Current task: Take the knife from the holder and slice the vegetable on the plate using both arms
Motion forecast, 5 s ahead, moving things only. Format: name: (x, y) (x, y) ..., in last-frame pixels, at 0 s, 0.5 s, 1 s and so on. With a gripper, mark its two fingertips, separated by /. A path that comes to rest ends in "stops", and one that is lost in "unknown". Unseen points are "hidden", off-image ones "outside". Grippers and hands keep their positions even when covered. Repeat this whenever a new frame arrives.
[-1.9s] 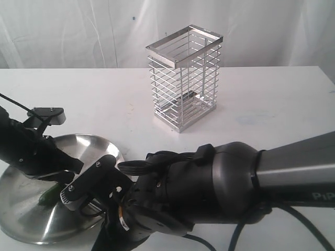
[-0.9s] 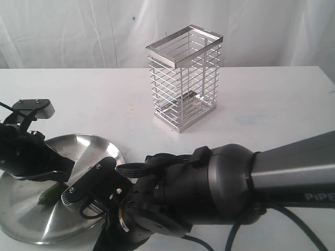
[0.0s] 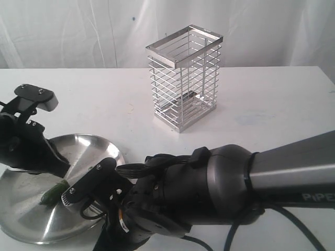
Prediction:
small green cucumber: (55, 192) (56, 192) (56, 192) (59, 190) (59, 190) (59, 190) (59, 190) (71, 183) (72, 183) (71, 184) (68, 185)
robot's left gripper: (68, 165)/(70, 166) (32, 183)/(53, 191) (39, 193)/(60, 200) (46, 193)/(63, 198) (47, 193)/(64, 197) (46, 194)/(64, 199) (46, 194)/(63, 198) (46, 195)/(63, 199) (45, 190)/(67, 194) (52, 153)/(74, 156) (51, 168)/(64, 169)
robot's right gripper: (116, 237)/(124, 228) (117, 239)/(125, 229) (116, 239)/(125, 229) (124, 242)/(132, 233) (117, 238)/(124, 228) (136, 242)/(143, 231) (129, 233)/(135, 223) (153, 217)/(158, 207) (151, 222)/(156, 212) (147, 226)/(153, 216) (144, 228)/(149, 218)

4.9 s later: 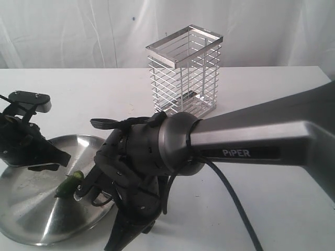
black-handled knife: (109, 194) hidden hidden hidden (102, 192) (102, 192) (102, 192) hidden hidden hidden hidden
robot's left gripper: (50, 163)/(63, 165) (54, 174)/(67, 175) (55, 175)/(68, 175) (56, 170)/(69, 170) (61, 170)/(64, 170) (62, 170)/(64, 170) (64, 167)/(65, 167) (52, 176)/(69, 177) (58, 189)/(78, 193) (63, 192)/(78, 195) (63, 192)/(78, 195)
robot's right gripper: (144, 228)/(150, 218) (140, 227)/(146, 217) (127, 217)/(133, 208) (128, 222)/(134, 213) (129, 223)/(135, 213) (129, 223)/(135, 213) (130, 224)/(136, 214) (133, 225)/(138, 215) (134, 227)/(140, 217) (138, 229)/(144, 220) (159, 232)/(164, 222)

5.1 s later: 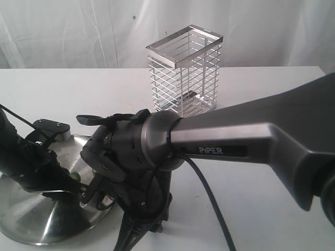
black-handled knife: hidden hidden hidden (126, 180) (119, 177) (106, 184) (101, 186) stops
small green cucumber: (66, 185) (67, 185) (66, 185) (62, 184) (60, 184) stops
robot's left gripper: (63, 192)/(78, 195) (63, 192)/(78, 194) (63, 192)/(78, 194) (63, 191)/(78, 194) (60, 185)/(82, 189) (49, 143)/(78, 147) (45, 145)/(76, 148) (36, 131)/(55, 133) outside outside outside
robot's right gripper: (159, 231)/(164, 221) (146, 221)/(151, 211) (161, 220)/(164, 209) (166, 201)/(169, 191) (158, 194)/(162, 185) (137, 209)/(143, 200) (117, 217)/(130, 200) (95, 176)/(115, 154) (129, 139)/(129, 139) (173, 153)/(174, 153) (172, 148)/(172, 148)

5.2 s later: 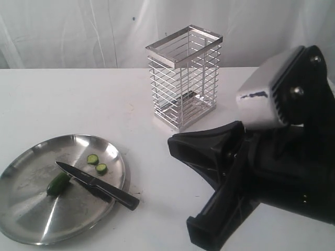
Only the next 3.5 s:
robot's right gripper: (172, 145)/(172, 145) (183, 153)/(183, 153) (183, 152)/(183, 152) (260, 130)/(260, 130) (330, 183)/(330, 183) (327, 200)/(327, 200) (327, 199)/(327, 199) (326, 203)/(327, 203)

